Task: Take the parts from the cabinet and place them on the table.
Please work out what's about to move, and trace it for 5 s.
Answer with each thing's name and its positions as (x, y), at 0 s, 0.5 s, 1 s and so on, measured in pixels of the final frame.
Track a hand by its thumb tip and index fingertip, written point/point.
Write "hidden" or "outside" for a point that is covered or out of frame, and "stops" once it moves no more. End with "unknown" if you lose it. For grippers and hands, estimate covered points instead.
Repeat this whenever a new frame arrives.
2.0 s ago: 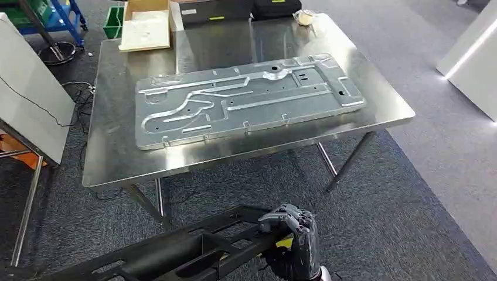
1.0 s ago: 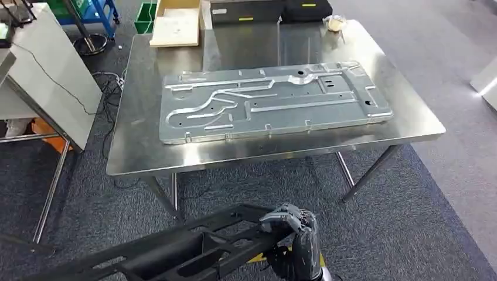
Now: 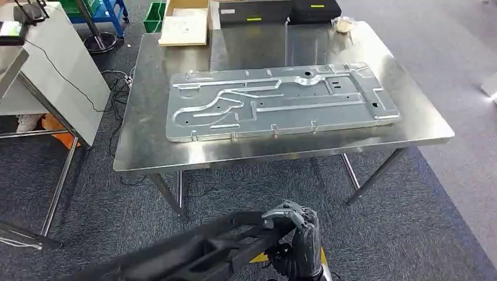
black plastic bracket: (177, 256) (188, 256) (187, 256) (188, 254) (193, 252) (198, 250) (237, 235) (290, 199) (324, 183) (369, 158) (401, 130)
right robot hand: (275, 236)/(267, 222) (273, 235)/(264, 221) (271, 234)/(263, 220) (271, 232)/(262, 218) (276, 228)/(267, 214) (281, 224)/(273, 209) (318, 204)/(311, 188) (372, 175)/(364, 161) (400, 169)/(393, 154) (445, 150)/(441, 133) (483, 118)/(478, 101)
cable holder's hand: outside outside (6, 226)/(14, 220) (2, 236)/(8, 229) outside outside outside (1, 243)/(4, 235) outside (2, 248)/(6, 241) outside

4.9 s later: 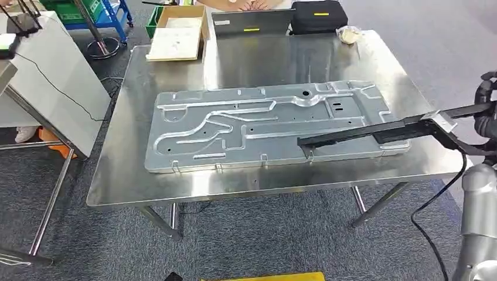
black plastic bracket: (400, 130) (401, 127) (387, 121) (370, 119) (338, 123) (310, 132) (281, 141) (267, 155) (310, 105) (326, 82) (325, 100)
right robot hand: (481, 119)/(477, 102) (483, 114)/(480, 97) (464, 107)/(460, 88) (432, 104)/(425, 83) (388, 109)/(378, 88) (359, 113)/(344, 88) (330, 117)/(309, 88) (320, 123)/(300, 90) (378, 97)/(385, 39) (398, 84)/(406, 15) (395, 91)/(392, 26)
seated person's left hand: (247, 5)/(251, 9) (253, 5)/(257, 9) (250, 5)/(254, 9) (258, 5)/(262, 10) (250, 4)/(254, 9) (245, 4)/(249, 9) (240, 5)/(244, 9) (240, 5)/(244, 9) (248, 5)/(252, 10) (254, 5)/(258, 10) (255, 4)/(258, 9)
seated person's right hand: (257, 4)/(253, 9) (263, 4)/(259, 9) (260, 4)/(256, 9) (268, 4)/(264, 9) (260, 3)/(256, 8) (255, 3)/(251, 8) (250, 4)/(247, 8) (250, 4)/(246, 9) outside (264, 4)/(260, 9) (265, 3)/(261, 8)
cable holder's hand: outside (1, 243)/(4, 236) outside (3, 246)/(9, 238) (1, 253)/(5, 245) outside outside outside outside outside outside

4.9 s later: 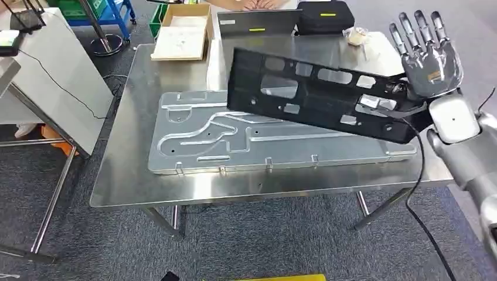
black plastic bracket: (326, 95) (322, 122) (330, 90) (321, 137) (317, 123) (322, 134) (333, 99) (374, 68) (434, 70) (494, 71) hidden
right robot hand: (392, 88)/(392, 24) (406, 99)/(394, 33) (425, 86)/(435, 8) (402, 108)/(389, 42) (391, 110)/(385, 46) (385, 122)/(376, 67) (399, 109)/(415, 49) outside outside outside outside
seated person's left hand: (252, 4)/(256, 9) (263, 5)/(267, 10) (259, 5)/(262, 10) (266, 8)/(269, 12) (259, 6)/(263, 10) (263, 6)/(267, 10) (260, 6)/(264, 10) (257, 5)/(261, 10) (259, 5)/(263, 10) (261, 5)/(265, 9) (264, 5)/(267, 10)
seated person's right hand: (262, 3)/(259, 8) (273, 5)/(269, 9) (269, 5)/(265, 9) (276, 7)/(272, 12) (270, 5)/(266, 9) (273, 5)/(269, 9) outside outside outside (271, 4)/(267, 9) (274, 4)/(270, 9)

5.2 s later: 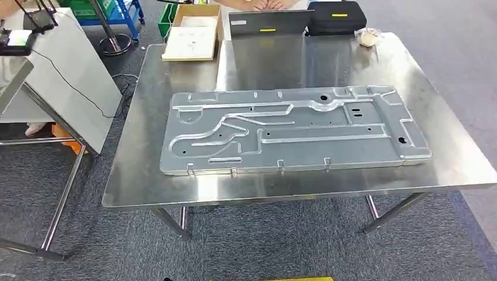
black plastic bracket: hidden hidden (486, 71) (478, 105) hidden hidden (475, 167) (462, 179) (481, 85) hidden hidden
seated person's left hand: (262, 5)/(266, 9) (267, 5)/(271, 10) (264, 6)/(267, 10) (266, 6)/(270, 11) (273, 6)/(277, 10) (271, 7)/(275, 11) (269, 6)/(272, 10) (266, 8)/(270, 12) (261, 7)/(265, 12) (272, 6)/(276, 11) (273, 8)/(277, 13)
seated person's right hand: (272, 4)/(268, 9) (277, 5)/(273, 9) (274, 5)/(270, 10) (276, 5)/(272, 10) (282, 5)/(278, 10) (281, 6)/(277, 11) (279, 5)/(275, 10) (276, 7)/(273, 12) (271, 6)/(267, 11) (282, 5)/(278, 10) (283, 8)/(279, 12)

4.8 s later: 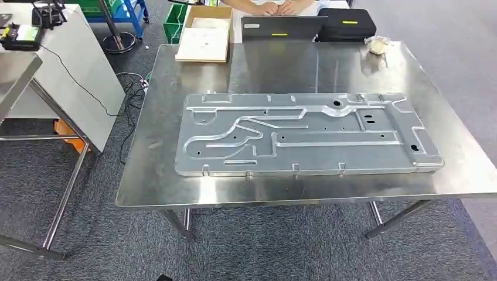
black plastic bracket: hidden (495, 106) (492, 113) (489, 118) (487, 116) (487, 109) (486, 112) (484, 115) (483, 116) (481, 120) (481, 120)
standing person's hand: outside outside outside outside outside outside outside outside (468, 95)/(451, 120) (455, 106)/(441, 121) outside
cable holder's hand: outside outside outside outside outside (23, 262)/(34, 266) (13, 251)/(19, 248) (6, 245)/(9, 237) outside outside outside

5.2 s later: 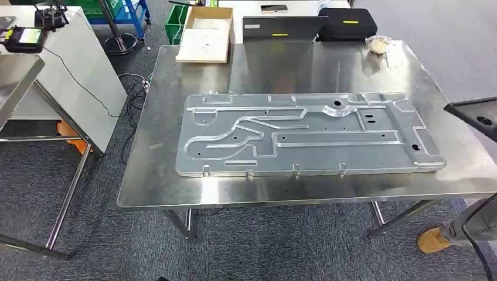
black plastic bracket: (483, 117) (446, 107) (409, 97) (374, 98) (341, 108) (330, 109) (338, 110) (328, 109) (335, 109) stops
standing person's hand: outside outside (389, 71)/(388, 64) (423, 80)/(419, 72) (481, 95)/(472, 86) outside outside outside outside outside outside
seated person's left hand: outside outside (250, 3)/(256, 1) (259, 4)/(264, 4) (274, 5)/(276, 10) (275, 4)/(278, 10) (286, 5)/(287, 12) (278, 5)/(280, 11) stops
cable holder's hand: outside outside outside outside outside outside outside outside (6, 272)/(23, 275) (5, 266)/(17, 271) (4, 261)/(13, 269)

